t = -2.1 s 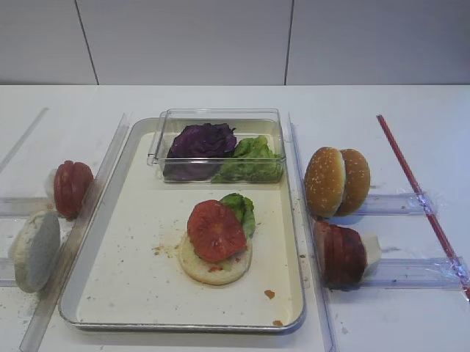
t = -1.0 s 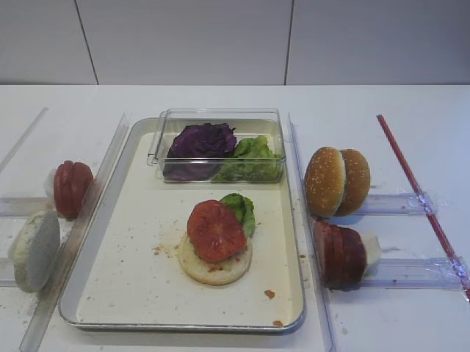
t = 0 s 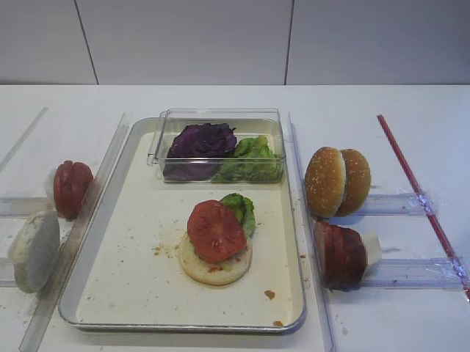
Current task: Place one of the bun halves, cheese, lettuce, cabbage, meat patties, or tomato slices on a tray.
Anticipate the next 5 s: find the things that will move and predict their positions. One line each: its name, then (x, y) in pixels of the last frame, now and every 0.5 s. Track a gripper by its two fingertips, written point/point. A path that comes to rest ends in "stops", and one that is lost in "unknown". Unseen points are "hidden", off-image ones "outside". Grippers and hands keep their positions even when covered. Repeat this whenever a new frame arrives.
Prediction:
robot's right gripper: outside outside (374, 216)/(437, 217) (293, 205)/(350, 201) (286, 203)/(341, 199) (289, 214)/(346, 215) (273, 228)/(328, 231) (271, 227)/(325, 230) (271, 223)/(325, 226) (275, 220)/(328, 222) (273, 225)/(324, 227)

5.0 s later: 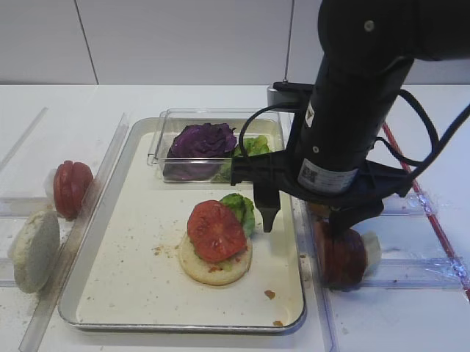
round pink meat slice: (322, 252) (322, 252) (321, 252) (321, 252) (321, 252) (324, 252) (325, 252) (325, 251) (325, 248) (323, 243) (306, 233)
robot's right gripper: (273, 226)/(326, 228) (277, 226)/(319, 228) (281, 226)/(323, 227) (282, 237)/(323, 237) (300, 239)/(324, 239) (309, 243)/(328, 243) (315, 244)/(325, 244) (317, 248)/(327, 247) (321, 241)/(332, 241) (322, 231)/(334, 231) (300, 229)/(311, 230)

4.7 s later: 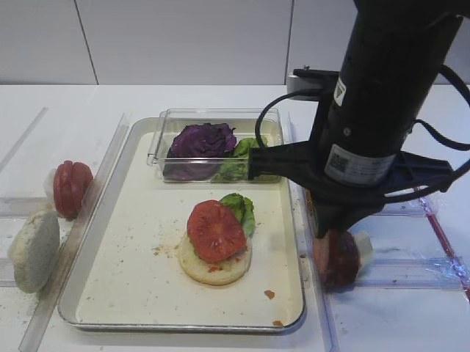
round pink meat slice: (322, 241) (293, 227) (263, 212) (242, 209) (225, 209) (210, 209) (203, 212) (202, 218) (208, 221) (214, 223) (215, 222)
robot's right gripper: (319, 231)/(330, 232) (288, 225)/(299, 226) (261, 205)/(271, 206) (226, 185)/(236, 187) (202, 207)/(211, 209) (206, 194)/(215, 197) (200, 201)/(208, 203) (200, 207)/(208, 210) (209, 212)/(217, 214) (219, 215)/(226, 217) (215, 209)/(224, 211)

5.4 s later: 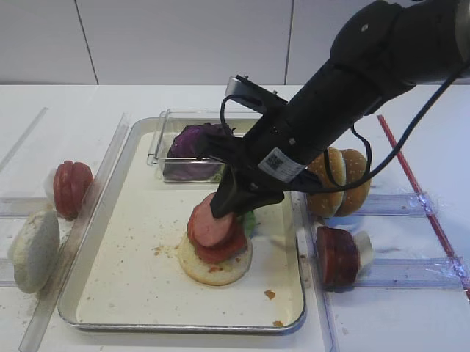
round pink meat slice: (214, 220) (218, 223) (221, 225) (222, 227) stops
robot's right gripper: (215, 209)/(225, 211) (210, 212)/(231, 216) (207, 212)/(238, 218) (210, 221)/(242, 225) (218, 223)/(249, 226) (221, 227)/(252, 228) (230, 197)/(263, 197) (242, 165)/(277, 165) (239, 143)/(274, 144) (266, 122)/(302, 119) (344, 113)/(381, 111)

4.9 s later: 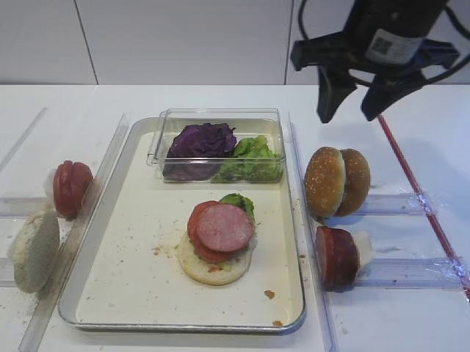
robot's right gripper: (325, 115)/(361, 113) (427, 103)/(466, 103) (454, 123)/outside outside outside/(294, 16) outside stops

